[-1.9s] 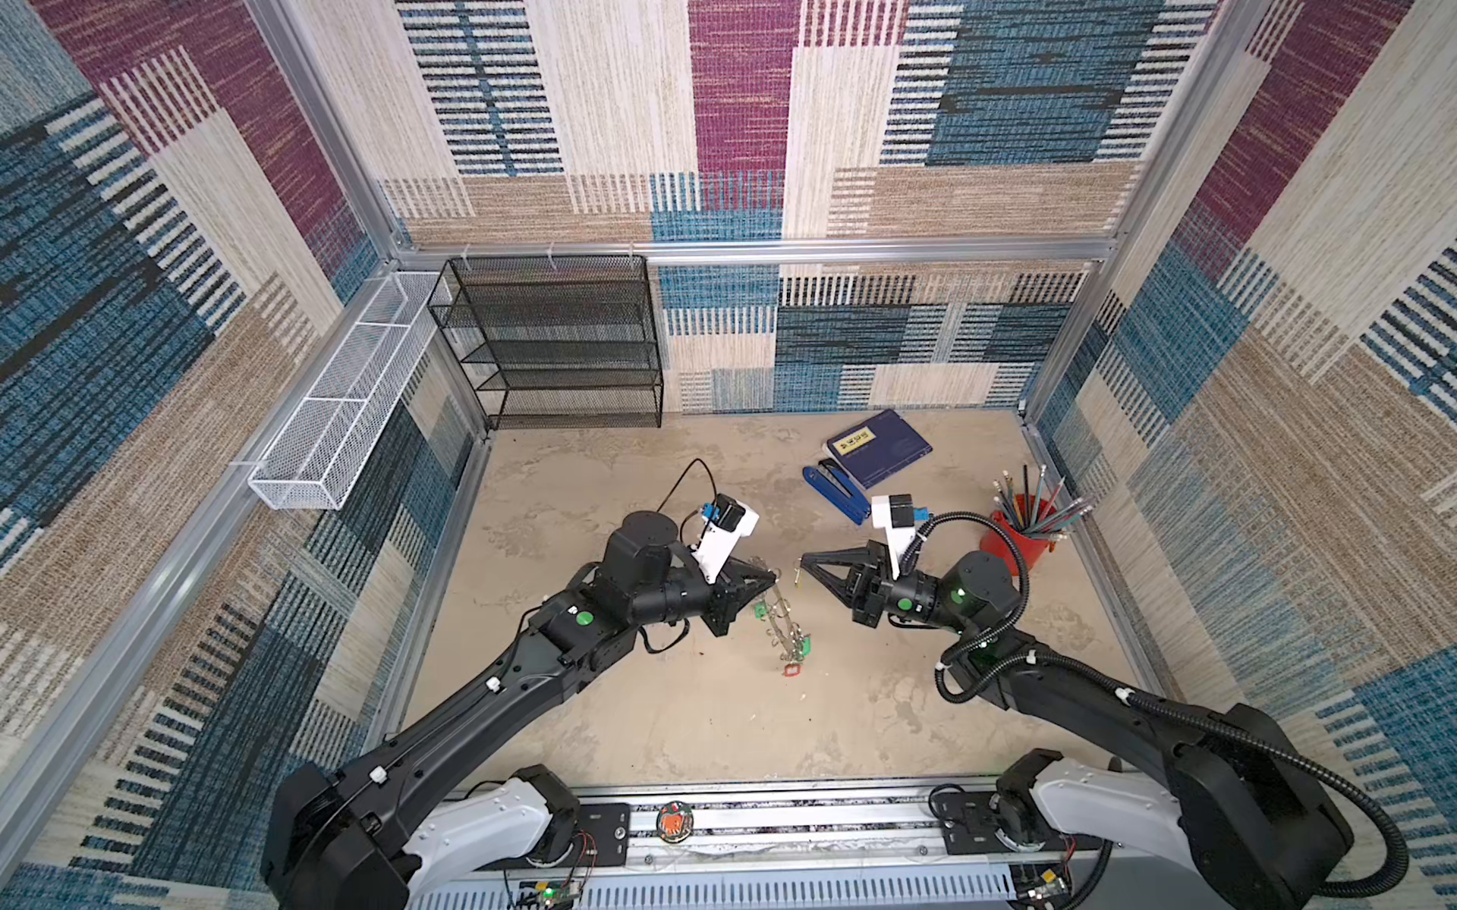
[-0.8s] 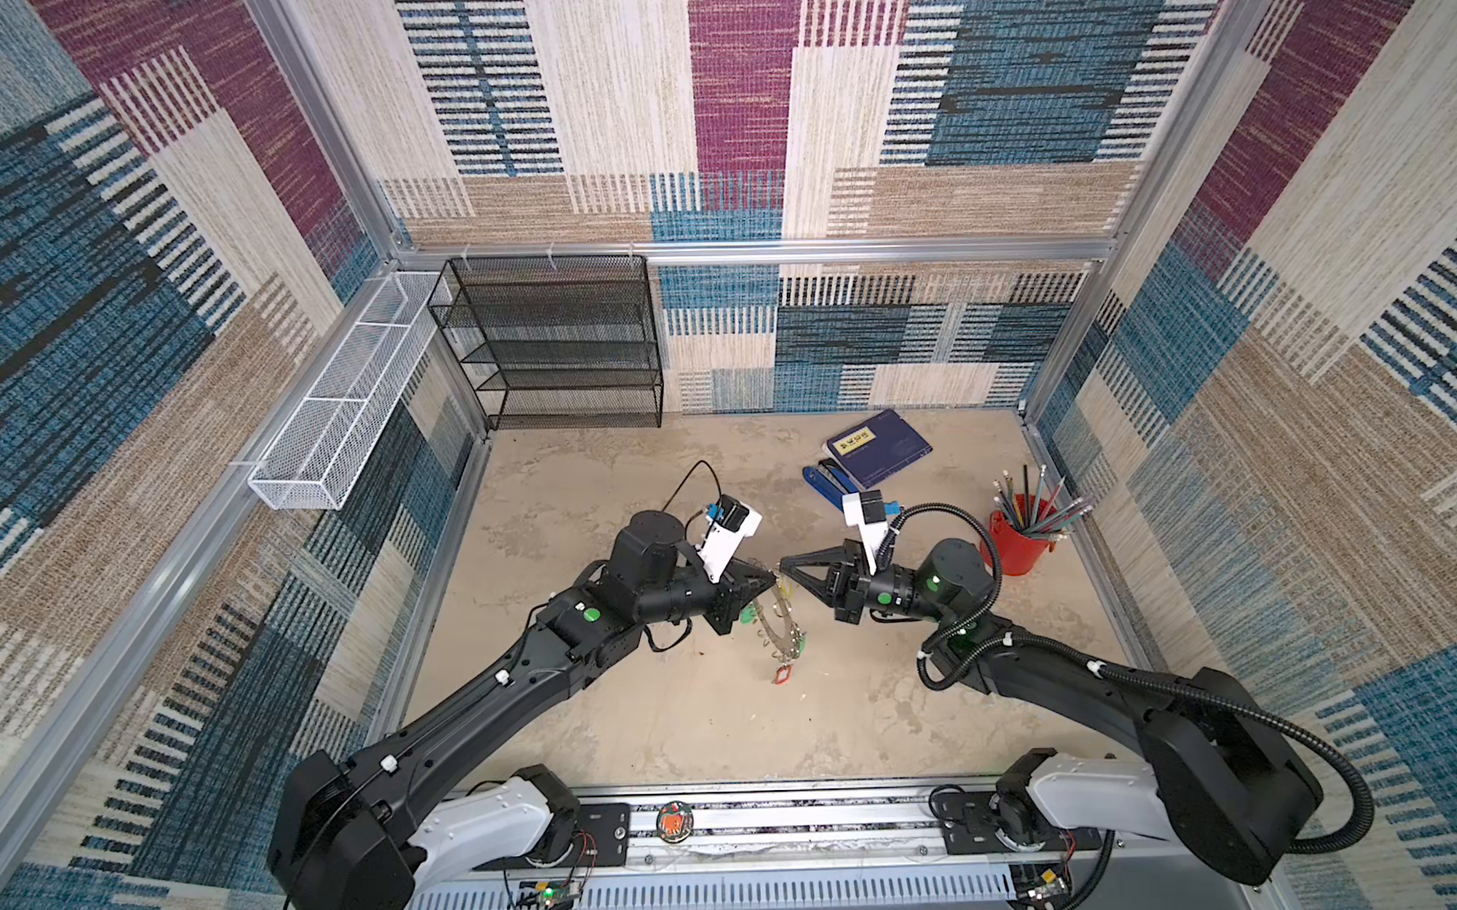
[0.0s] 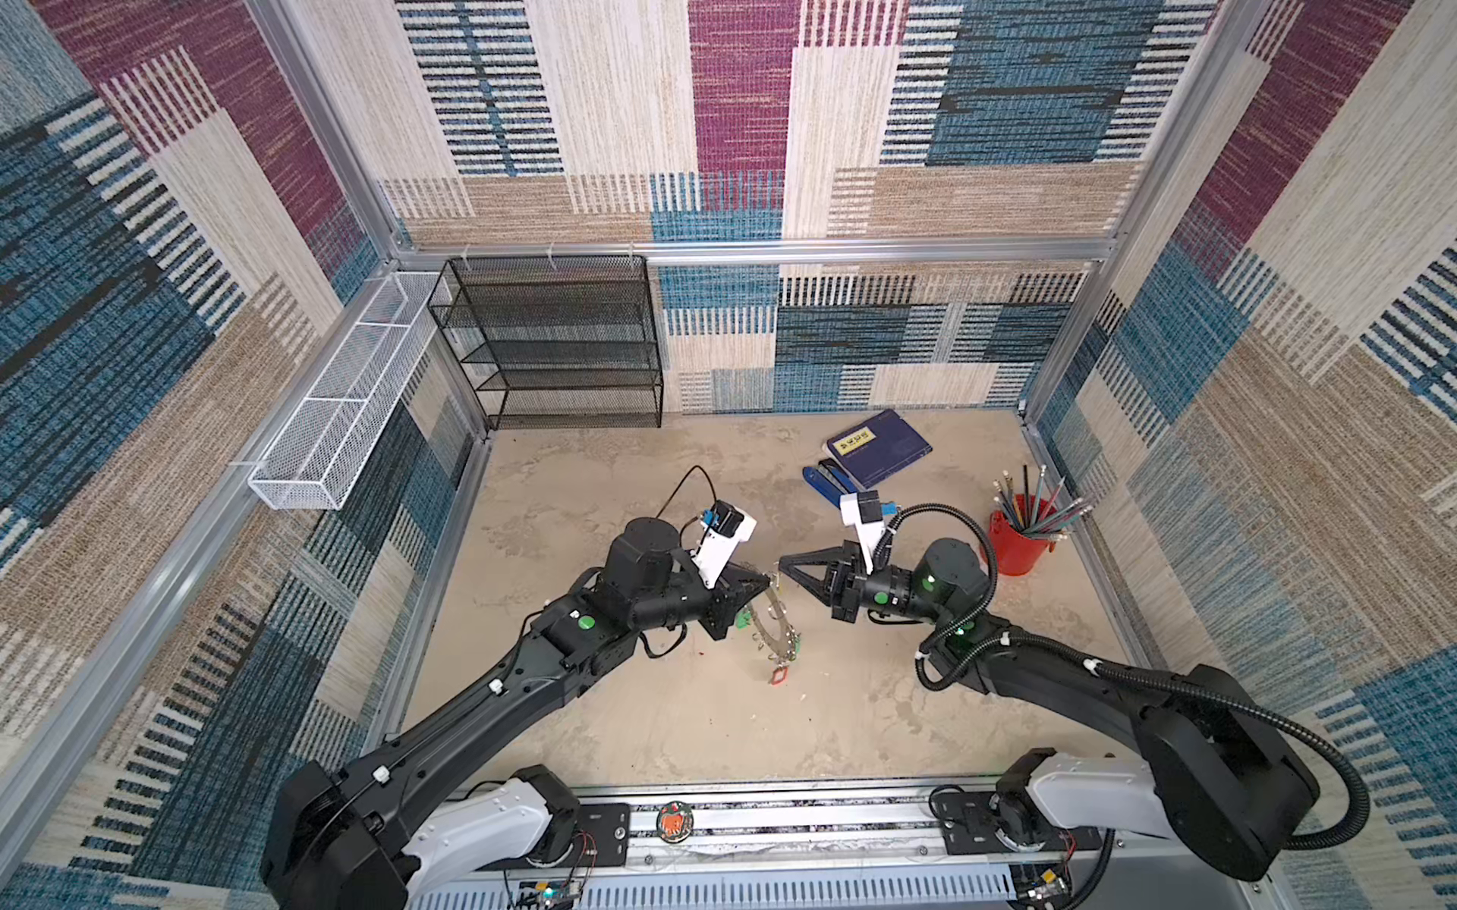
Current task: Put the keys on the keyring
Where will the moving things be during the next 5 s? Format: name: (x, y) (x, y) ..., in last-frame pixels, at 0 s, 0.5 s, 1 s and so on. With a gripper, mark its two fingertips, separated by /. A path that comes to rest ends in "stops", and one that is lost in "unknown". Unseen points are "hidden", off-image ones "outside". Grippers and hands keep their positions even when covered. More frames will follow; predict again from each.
large metal keyring with tagged keys: (772, 621) (766, 616) (760, 611) (771, 593) (785, 579) (790, 577) (791, 577) (789, 579) (786, 581) (778, 589) (768, 599)
yellow-capped key: (774, 582) (766, 581) (765, 580) (776, 570) (787, 560) (795, 555) (800, 553) (802, 555) (805, 557) (802, 564) (797, 573)
left gripper: (769, 578)/(769, 582) (762, 575)/(762, 579) (763, 566)/(763, 571) (772, 551)/(772, 556) (783, 541)/(783, 545) (794, 536)/(794, 540) (795, 531)/(797, 538) (779, 527)/(788, 540) (762, 523)/(778, 543) (759, 523)/(775, 548) (764, 528)/(777, 555)
right gripper: (779, 560)/(779, 564) (771, 563)/(771, 569) (770, 562)/(770, 569) (799, 529)/(795, 541) (817, 508)/(812, 524) (809, 517)/(805, 535) (802, 524)/(800, 540) (799, 527)/(798, 538) (796, 529)/(795, 536) (790, 537)/(790, 542) (783, 547)/(783, 553)

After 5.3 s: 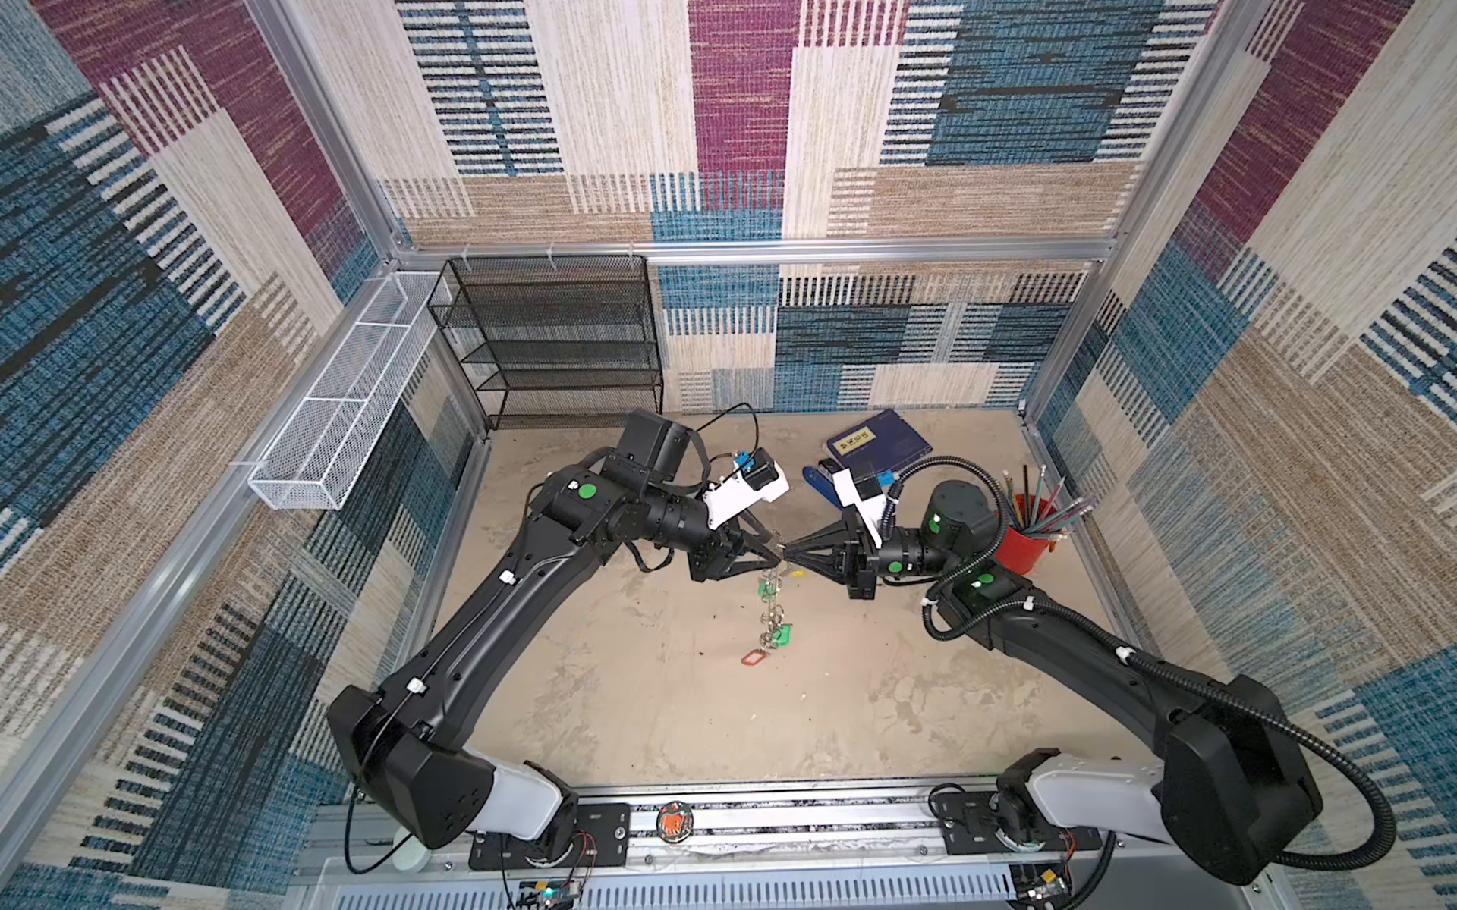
right gripper: (783, 548)/(783, 555) (783, 551)/(783, 557) (783, 553)/(783, 557) (788, 542)/(789, 565) (788, 541)/(790, 568) (784, 548)/(786, 564) (781, 551)/(781, 560) (775, 542)/(776, 552) (786, 527)/(785, 542) (813, 505)/(803, 529) (794, 527)/(794, 543)

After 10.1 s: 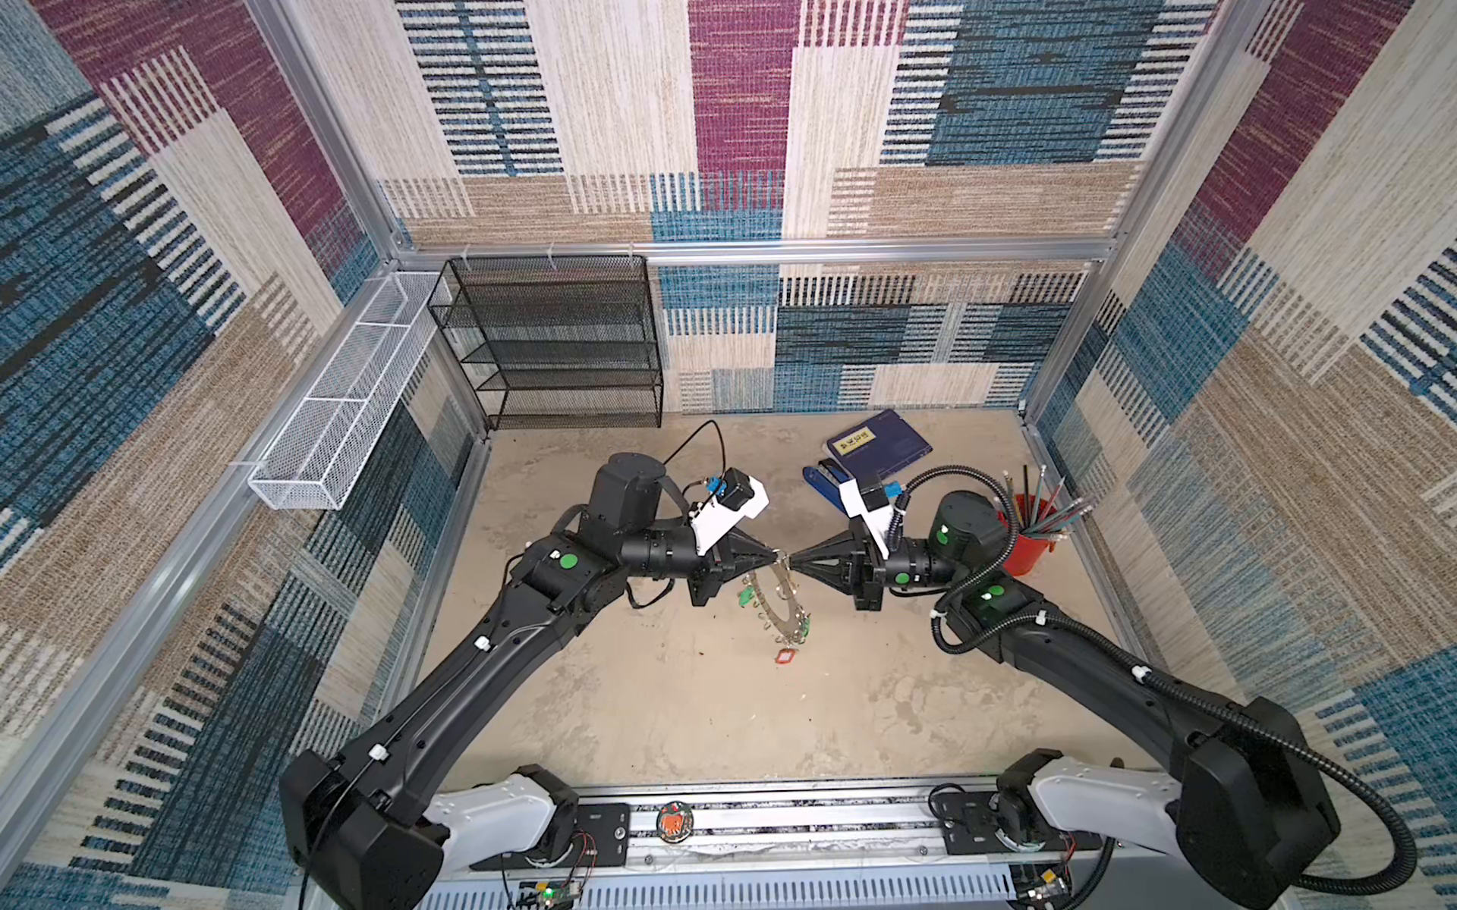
large metal keyring with tagged keys: (776, 598) (765, 603) (745, 578) (753, 572) (756, 567) (782, 588) stops
right gripper: (790, 555)/(790, 564) (783, 555)/(783, 562) (783, 559)/(783, 566) (785, 558)/(785, 564) (785, 546)/(785, 560) (789, 534)/(791, 550) (805, 521)/(803, 543) (821, 511)/(814, 538) (804, 526)/(804, 546) stops

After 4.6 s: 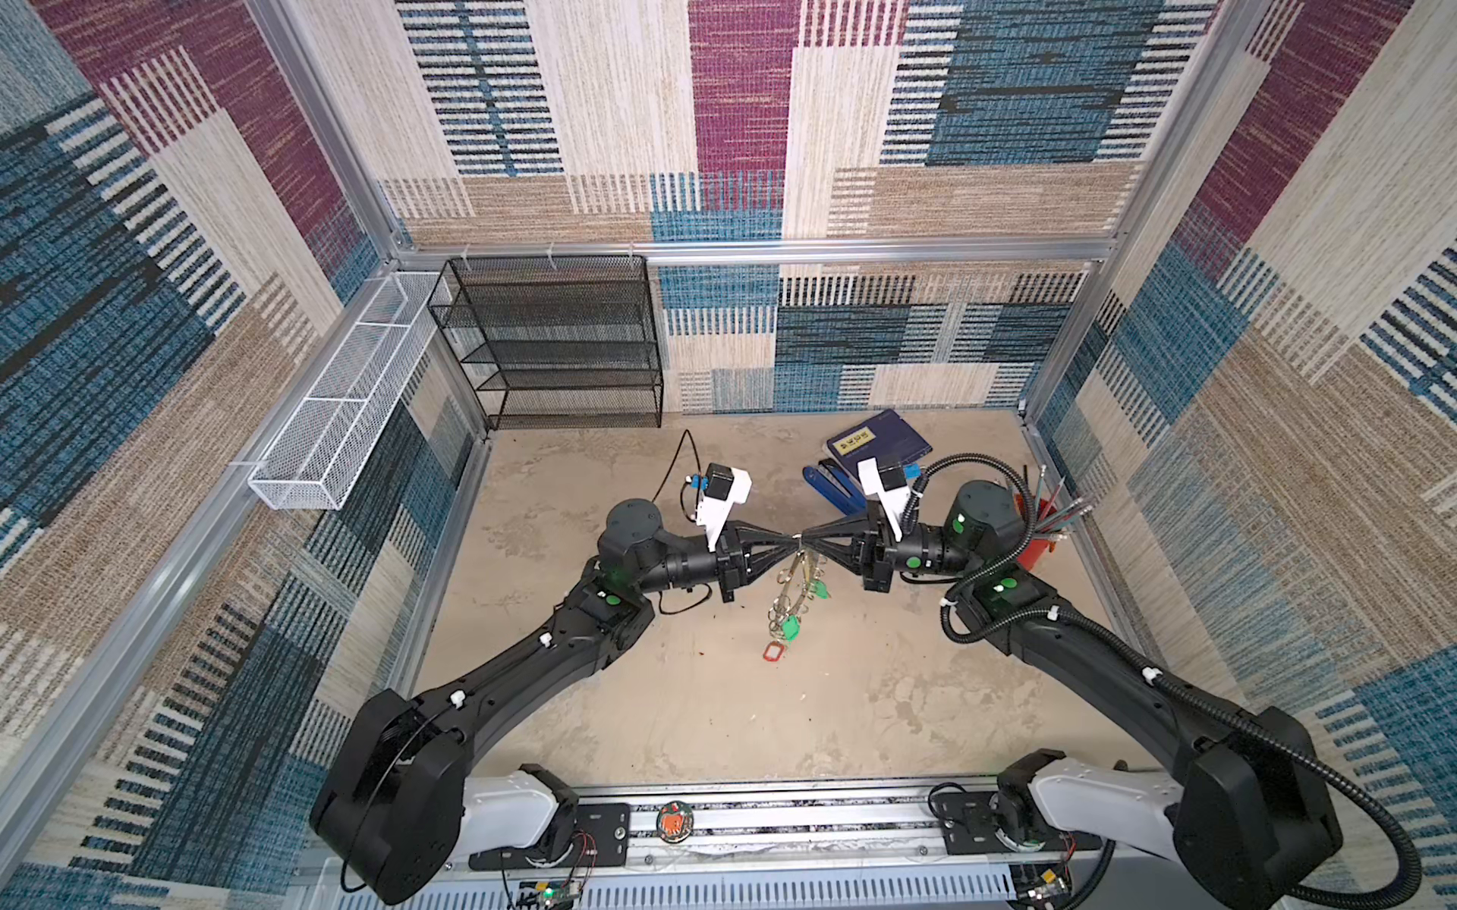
left gripper: (799, 539)/(799, 544) (781, 525)/(789, 544) (771, 522)/(781, 547) (782, 533)/(788, 554) (788, 542)/(792, 557) (790, 548)/(790, 556) (791, 541)/(791, 546) (795, 534)/(795, 538) stops

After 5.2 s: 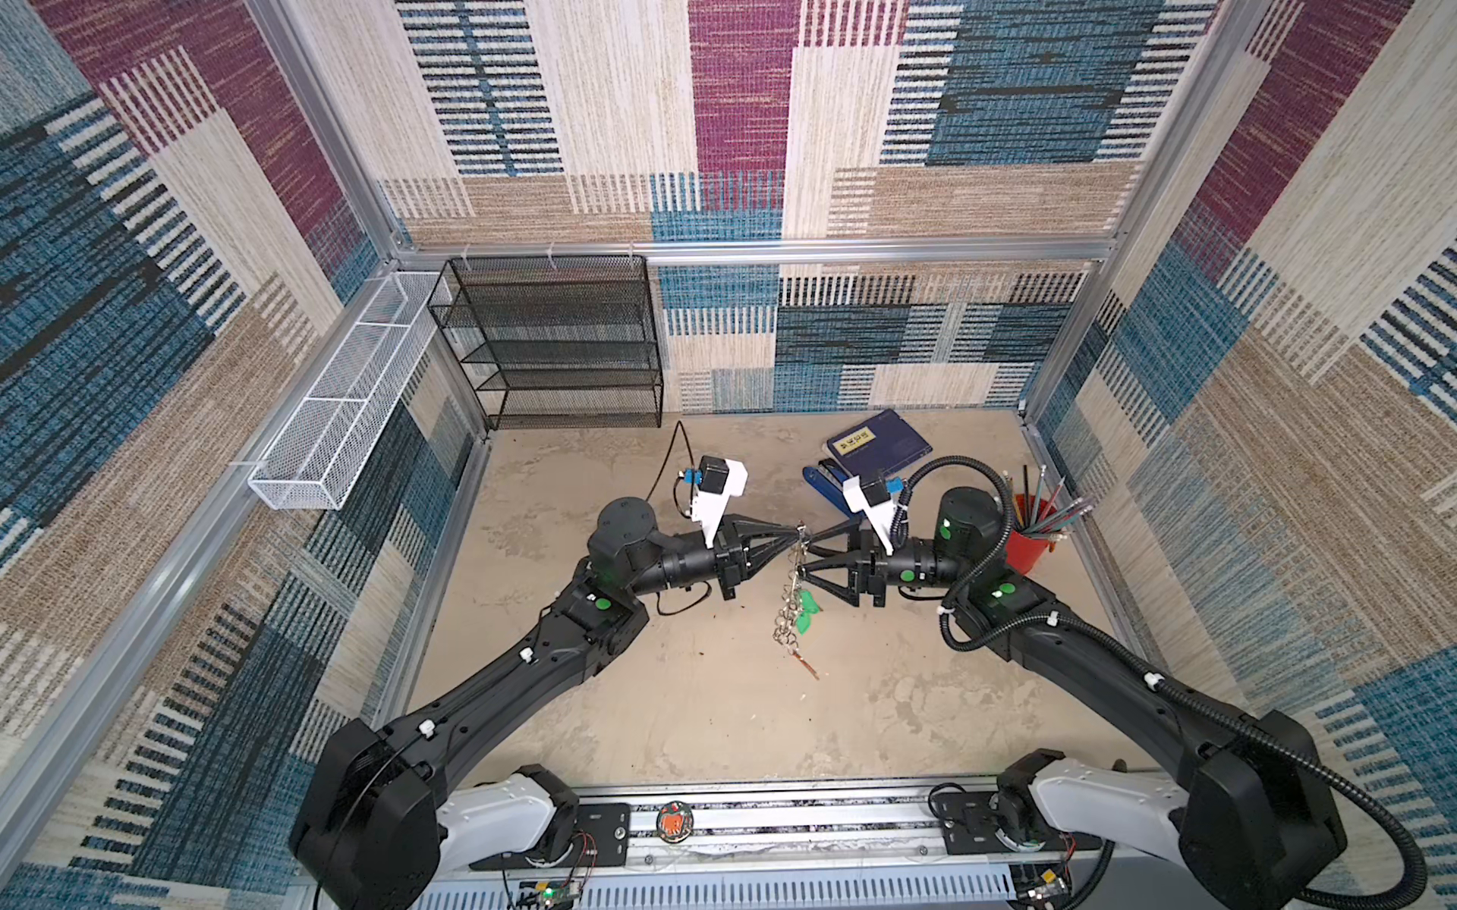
large metal keyring with tagged keys: (792, 591) (799, 585) (797, 572) (795, 584) (786, 583) (779, 571) (776, 588) (825, 596) (810, 594) (776, 600) (774, 601)
yellow-capped key: (801, 557) (801, 553) (801, 540) (799, 533) (803, 528) (799, 528) (787, 566) (837, 579) (800, 584) (735, 593) (728, 591)
left gripper: (801, 530)/(801, 535) (795, 530)/(795, 535) (790, 534)/(790, 539) (790, 539)/(790, 543) (779, 533)/(779, 537) (774, 532)/(774, 537) (781, 539)/(781, 543) (832, 552)/(832, 557) (789, 557)/(789, 564) (741, 547)/(730, 581) (642, 505)/(658, 548)
right gripper: (804, 539)/(799, 571) (804, 541)/(801, 564) (804, 539)/(804, 547) (802, 533)/(802, 542) (806, 526)/(804, 535) (804, 523)/(804, 532) (832, 499)/(826, 516) (861, 505)/(871, 551) (867, 514)/(876, 561) (867, 510)/(879, 560) (911, 505)/(904, 553)

